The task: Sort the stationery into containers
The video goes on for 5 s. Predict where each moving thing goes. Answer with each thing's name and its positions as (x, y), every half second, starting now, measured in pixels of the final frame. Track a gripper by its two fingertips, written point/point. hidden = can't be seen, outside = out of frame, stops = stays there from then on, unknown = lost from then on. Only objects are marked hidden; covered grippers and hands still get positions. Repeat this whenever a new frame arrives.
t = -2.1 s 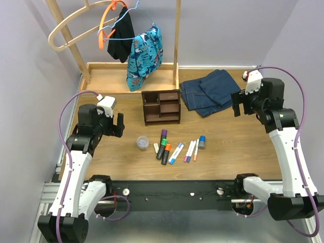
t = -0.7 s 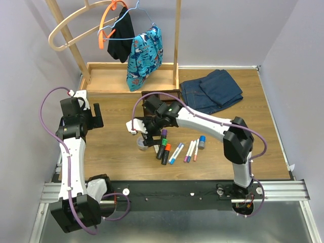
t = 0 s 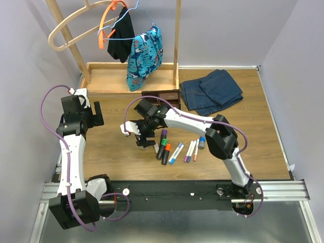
small clear round jar: (143, 143) (143, 143) (144, 135) (154, 113) (165, 99) (166, 101) stops
robot's left gripper: (82, 121)/(100, 118) (83, 121)/(100, 119) (85, 121)/(103, 118) (89, 118)/(106, 116) (90, 116)/(107, 114) (91, 116)/(107, 114) (91, 116)/(107, 114) (90, 115)/(107, 113) (92, 115)/(108, 113) (104, 114)/(120, 117) (136, 132)/(146, 138)
robot's right gripper: (143, 148)/(138, 134) (145, 148)/(141, 138) (144, 143)/(142, 132) (158, 115)/(159, 104) (166, 104)/(168, 94) (166, 106)/(168, 96) (166, 108)/(169, 98) (165, 107)/(168, 97) (164, 106)/(168, 94) (172, 109)/(178, 96) (192, 119)/(204, 111)

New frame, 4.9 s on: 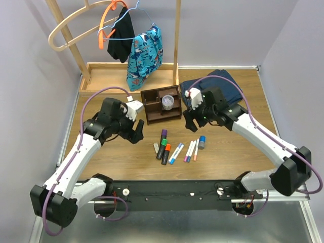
green-capped black highlighter: (161, 149) (161, 149) (161, 149) (161, 149) (161, 149) (161, 150) (158, 150) (157, 140) (154, 102) (151, 96) (149, 93)
robot's left gripper: (132, 129)/(143, 137) (146, 136)/(154, 140) (157, 135)/(166, 141) (159, 137)/(166, 143) (161, 138)/(167, 143) (161, 141)/(166, 145) (162, 142)/(165, 145) (163, 132)/(166, 135) (154, 89)/(158, 91) (148, 79)/(152, 80) (149, 79)/(153, 80)
robot's right gripper: (186, 126)/(196, 117) (215, 107)/(230, 107) (217, 112)/(231, 113) (217, 112)/(232, 112) (216, 113)/(231, 113) (217, 114)/(231, 114) (217, 115)/(231, 115) (217, 115)/(231, 115) (218, 107)/(233, 107) stops

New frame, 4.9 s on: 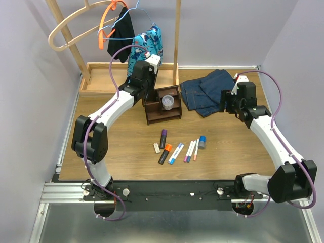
purple-capped black highlighter: (163, 139) (163, 139) (163, 139) (163, 139) (163, 139) (163, 139) (163, 138) (174, 123) (165, 95) (149, 90) (151, 92)
robot's left gripper: (149, 79)/(153, 81) (151, 82)/(155, 83) (147, 85)/(154, 86) (159, 108)/(165, 113) (160, 131)/(167, 135) (158, 134)/(166, 137) (162, 134)/(167, 136) (175, 118)/(179, 120) (165, 89)/(169, 91) (148, 84)/(152, 86) (150, 86)/(154, 88)
robot's right gripper: (221, 106)/(235, 106) (220, 106)/(234, 106) (220, 107)/(234, 107) (221, 108)/(235, 108) (221, 110)/(235, 111) (219, 112)/(233, 113) (218, 116)/(232, 117) (218, 115)/(232, 116) (221, 108)/(236, 107) (222, 102)/(237, 99) (221, 103)/(236, 101)

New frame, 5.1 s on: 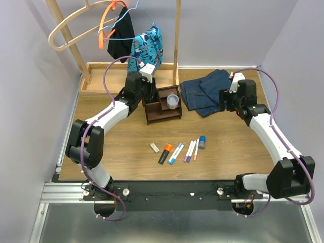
orange-capped black highlighter: (165, 154) (165, 154) (165, 154) (165, 154) (165, 154) (165, 154) (163, 153) (163, 152) (167, 117) (159, 93) (155, 87)
robot's left gripper: (151, 86)/(155, 88) (146, 91)/(154, 93) (151, 101)/(159, 105) (158, 141)/(163, 146) (165, 143)/(170, 149) (164, 143)/(170, 148) (166, 147)/(170, 150) (168, 147)/(170, 149) (177, 115)/(179, 118) (156, 82)/(160, 84) (154, 79)/(157, 80)
robot's right gripper: (221, 104)/(235, 102) (221, 107)/(236, 105) (223, 107)/(238, 106) (222, 111)/(237, 111) (221, 114)/(236, 114) (221, 116)/(235, 117) (221, 117)/(235, 118) (221, 117)/(235, 118) (221, 114)/(235, 115) (222, 109)/(236, 109) (223, 110)/(238, 110)

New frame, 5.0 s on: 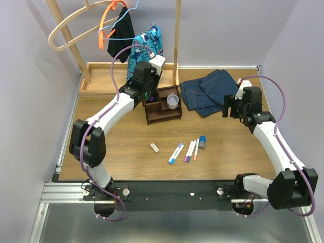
orange-capped black highlighter: (155, 87) (155, 89) (155, 90) (153, 92) (153, 89) (154, 91) (155, 93) (155, 99) stops
robot's left gripper: (154, 79)/(157, 80) (154, 83)/(157, 84) (154, 87)/(157, 88) (152, 86)/(155, 88) (153, 81)/(156, 83) (154, 85)/(157, 86) (155, 86)/(157, 87) (149, 87)/(156, 90) (153, 104)/(160, 111) (142, 124)/(149, 131) (112, 111)/(122, 115)
robot's right gripper: (224, 110)/(238, 110) (223, 111)/(238, 111) (223, 111)/(238, 111) (223, 107)/(238, 106) (224, 106)/(239, 104) (223, 107)/(237, 106) (222, 108)/(237, 107) (223, 109)/(237, 108) (216, 125)/(227, 118) (196, 145)/(194, 132) (187, 149)/(182, 140)

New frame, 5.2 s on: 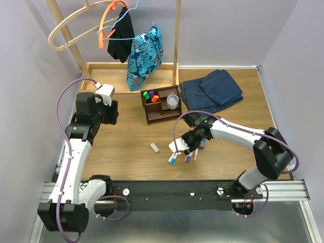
small clear round jar: (173, 101) (173, 101) (173, 101) (173, 101) (173, 101) (173, 101) (173, 101) (173, 101) (173, 101) (174, 105) (175, 109)
pink-capped white marker: (188, 151) (188, 151) (188, 152) (187, 152) (182, 143) (169, 115) (155, 90) (146, 88) (146, 93) (148, 98) (147, 100)
small grey bottle with blue cap: (202, 142) (202, 142) (202, 142) (203, 142) (209, 143) (221, 142) (228, 141) hidden (244, 133) hidden hidden
robot's right gripper: (186, 150)/(182, 144) (187, 153)/(183, 149) (190, 157)/(185, 153) (188, 158)/(184, 154) (185, 157)/(184, 156) (164, 111)/(163, 110) (147, 82)/(147, 81) (143, 83)/(143, 82) (144, 91)/(144, 90) (147, 99)/(149, 93) (162, 105)/(162, 97)

